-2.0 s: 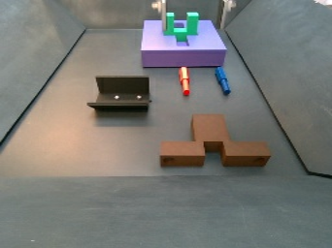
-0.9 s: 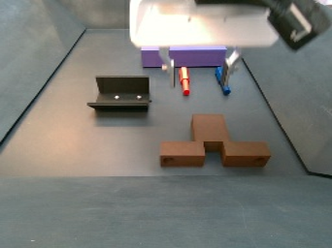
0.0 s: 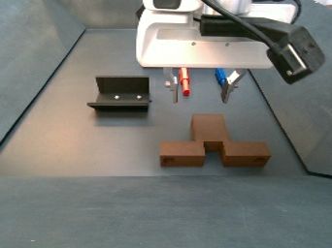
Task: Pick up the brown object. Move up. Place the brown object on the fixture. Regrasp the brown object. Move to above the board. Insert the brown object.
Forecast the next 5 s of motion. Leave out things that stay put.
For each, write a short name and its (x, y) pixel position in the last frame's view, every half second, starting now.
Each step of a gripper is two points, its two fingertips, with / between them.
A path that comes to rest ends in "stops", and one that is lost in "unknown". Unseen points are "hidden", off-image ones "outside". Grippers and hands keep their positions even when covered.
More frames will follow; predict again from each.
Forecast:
brown T-shaped block: (213, 143) (213, 143) (213, 143) (213, 143) (214, 143) (214, 143) (213, 143) (211, 143) (215, 142) (219, 133) (206, 115)
gripper: (174, 98)/(220, 99) (182, 106)/(226, 107) (186, 115)/(228, 116) (190, 126)/(231, 127) (189, 126)/(230, 128) (188, 125)/(229, 127) (198, 125)/(217, 126) (196, 125)/(214, 126) (199, 124)/(217, 125) (201, 116)/(220, 117) (197, 101)/(218, 102)

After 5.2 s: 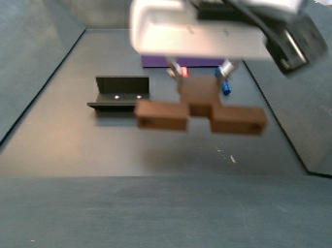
brown T-shaped block: (200, 108) (169, 75) (153, 60) (141, 60) (133, 69) (129, 75) (126, 81) (123, 84) stops
gripper: (186, 90)/(207, 91) (158, 57)/(179, 58) (144, 40)/(164, 42) (134, 41)/(153, 43) (124, 49)/(142, 51) (116, 60)/(133, 62) (116, 66)/(133, 67) (103, 52)/(141, 55) (99, 33)/(138, 38) (96, 25)/(136, 31) (93, 21)/(133, 26)

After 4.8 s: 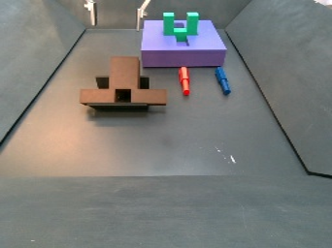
gripper: (94, 23)/(135, 29) (92, 17)/(132, 21) (93, 35)/(129, 35) (98, 44)/(136, 42) (99, 50)/(137, 48) (103, 53)/(142, 52) (109, 60)/(147, 59) (112, 67)/(149, 64) (113, 72)/(150, 69) (112, 72)/(149, 70) (113, 75)/(149, 73)

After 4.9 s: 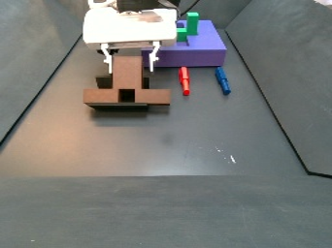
brown T-shaped block: (127, 84) (130, 83) (131, 83) (130, 82) (127, 82) (115, 28) hidden hidden hidden hidden hidden
gripper: (112, 74)/(149, 73) (120, 74)/(143, 73) (123, 73)/(139, 73) (123, 73)/(140, 73) (117, 70)/(134, 70) (107, 20)/(128, 20) outside outside outside stops

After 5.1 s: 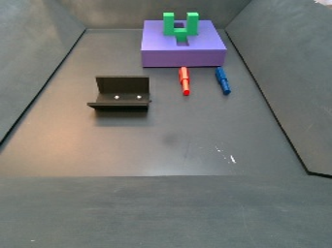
brown T-shaped block: hidden hidden hidden hidden hidden (182, 1) (179, 2) (179, 4) (181, 9) (183, 10) (185, 12)

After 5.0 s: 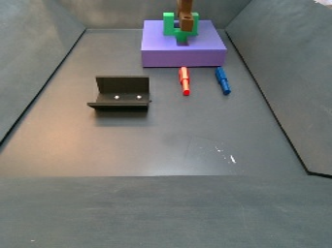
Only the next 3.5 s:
brown T-shaped block: (185, 12) (182, 14) (180, 15) (181, 18) (181, 21) (182, 24) (182, 26) (183, 28)
gripper: outside outside outside outside/(180, 3) (178, 1)/(179, 5) (179, 5)/(180, 9) (180, 8)/(181, 13) (180, 14)/(181, 18)

